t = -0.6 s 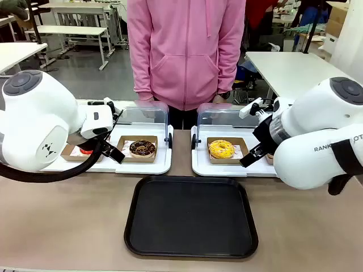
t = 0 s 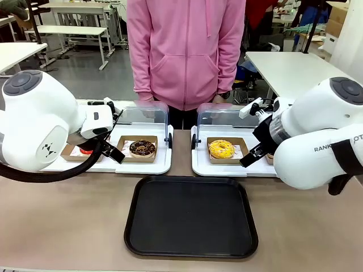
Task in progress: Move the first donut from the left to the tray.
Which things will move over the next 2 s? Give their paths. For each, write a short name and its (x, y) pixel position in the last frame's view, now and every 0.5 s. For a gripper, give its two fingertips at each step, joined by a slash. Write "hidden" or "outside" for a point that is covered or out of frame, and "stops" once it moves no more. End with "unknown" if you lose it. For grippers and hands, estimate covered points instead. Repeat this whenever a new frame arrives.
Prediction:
robot's left gripper: (121, 161)/(102, 148) (122, 160)/(103, 147) (133, 106)/(116, 96) (75, 73)/(72, 68) (27, 76)/(30, 69)
robot's right gripper: (258, 152)/(239, 164) (258, 150)/(238, 163) (267, 82)/(247, 91) (345, 65)/(340, 68) (357, 81)/(359, 86)

